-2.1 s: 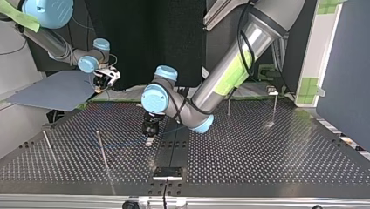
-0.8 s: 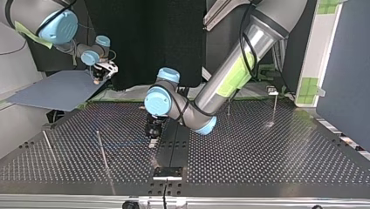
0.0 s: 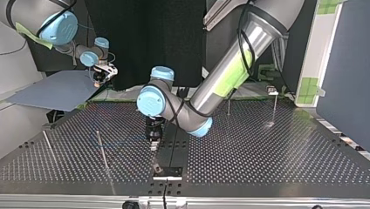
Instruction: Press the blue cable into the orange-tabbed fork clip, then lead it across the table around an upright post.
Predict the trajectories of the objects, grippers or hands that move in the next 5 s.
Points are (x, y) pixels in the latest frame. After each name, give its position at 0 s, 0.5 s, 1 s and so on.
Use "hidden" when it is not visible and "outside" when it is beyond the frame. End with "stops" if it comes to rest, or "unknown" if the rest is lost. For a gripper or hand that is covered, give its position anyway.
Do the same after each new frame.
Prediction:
blue cable: (163, 132) (163, 130) (163, 128) (163, 127) stops
robot's left gripper: (153, 145) (147, 149) (134, 144) (126, 141) (112, 138) (104, 130) (110, 130) (120, 132) (120, 132) (124, 128) (126, 135)

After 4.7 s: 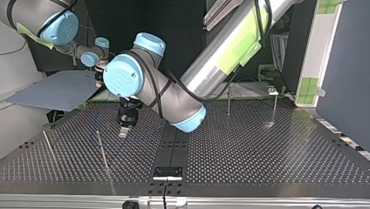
robot's left gripper: (124, 130) (130, 139) (132, 140) (137, 137) (149, 128) (159, 111) (167, 98) (176, 84) (186, 70) (196, 55) (204, 44)

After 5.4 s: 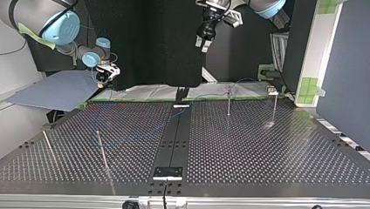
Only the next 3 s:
robot's left gripper: (202, 49) (208, 57) stops

